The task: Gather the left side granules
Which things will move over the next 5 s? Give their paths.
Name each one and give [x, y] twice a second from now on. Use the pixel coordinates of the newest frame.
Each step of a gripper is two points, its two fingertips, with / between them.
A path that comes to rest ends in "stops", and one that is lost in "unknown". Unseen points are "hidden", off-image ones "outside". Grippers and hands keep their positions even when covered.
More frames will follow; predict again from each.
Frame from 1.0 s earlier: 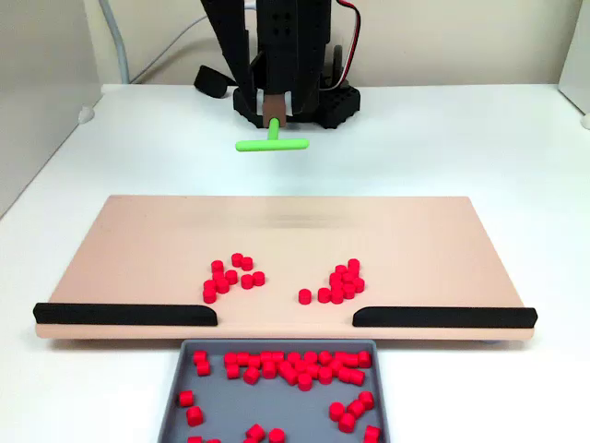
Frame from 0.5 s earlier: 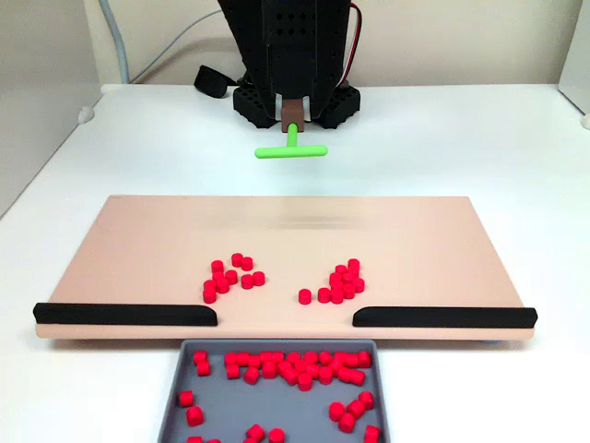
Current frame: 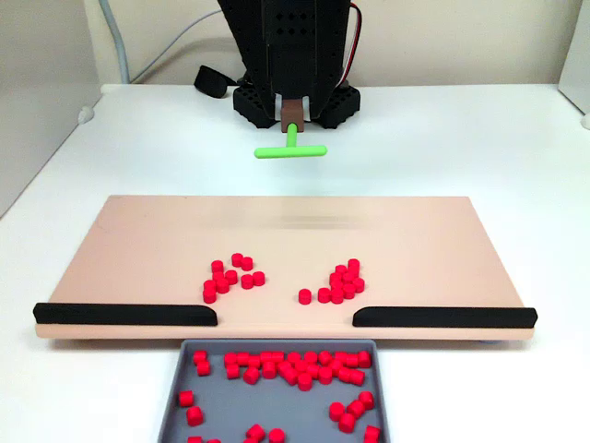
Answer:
green T-shaped pusher with brown handle: [291, 130] [291, 130] [291, 130] [292, 130] [313, 130] [367, 144] [411, 171] [439, 213] [441, 227] [430, 256] [426, 271]
gripper: [277, 113]/[291, 114] [277, 113]/[291, 114] [277, 113]/[292, 114] [277, 113]/[291, 114] [306, 113]/[319, 114] [380, 119]/[390, 122] [438, 145]/[445, 151] [468, 195]/[475, 202] [467, 210]/[473, 217] [457, 240]/[462, 248] [452, 260]/[455, 268]

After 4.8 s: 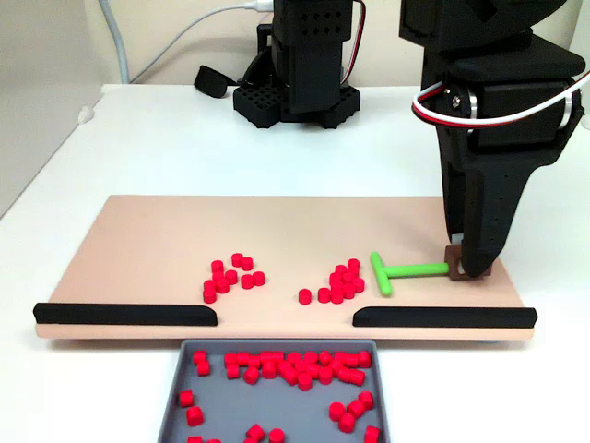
green T-shaped pusher with brown handle: [431, 269] [418, 273] [405, 275] [390, 277] [376, 278] [367, 280] [402, 235] [415, 150] [345, 108] [299, 115] [288, 116]
red cylindrical granule: [353, 265] [351, 265] [340, 265] [323, 264] [309, 263] [301, 263] stops
red cylindrical granule: [341, 271] [340, 271] [329, 270] [313, 268] [299, 267] [291, 267] stops
red cylindrical granule: [353, 272] [352, 272] [341, 272] [324, 272] [310, 271] [302, 270] stops
red cylindrical granule: [348, 278] [346, 278] [335, 278] [319, 278] [308, 278] [302, 279] stops
red cylindrical granule: [336, 279] [334, 279] [323, 279] [307, 279] [296, 278] [289, 278] stops
red cylindrical granule: [358, 285] [355, 285] [342, 285] [324, 286] [310, 286] [302, 286] stops
red cylindrical granule: [336, 288] [336, 288] [330, 288] [313, 289] [299, 289] [290, 290] stops
red cylindrical granule: [348, 291] [348, 291] [342, 293] [325, 293] [310, 294] [302, 294] stops
red cylindrical granule: [336, 296] [336, 296] [334, 299] [328, 303] [324, 306] stops
red cylindrical granule: [324, 295] [324, 295] [321, 295] [316, 300] [308, 303] [303, 305] stops
red cylindrical granule: [304, 296] [304, 296] [304, 296] [303, 297] [297, 299] [292, 300] stops
gripper: [457, 255]/[462, 264] [442, 264]/[444, 273] [423, 269]/[425, 278] [405, 271]/[407, 280] [390, 273]/[392, 282] [382, 274]/[383, 283] [429, 248]/[434, 257] [452, 126]/[465, 129] [321, 101]/[334, 101] [281, 97]/[294, 97] [274, 101]/[288, 101]

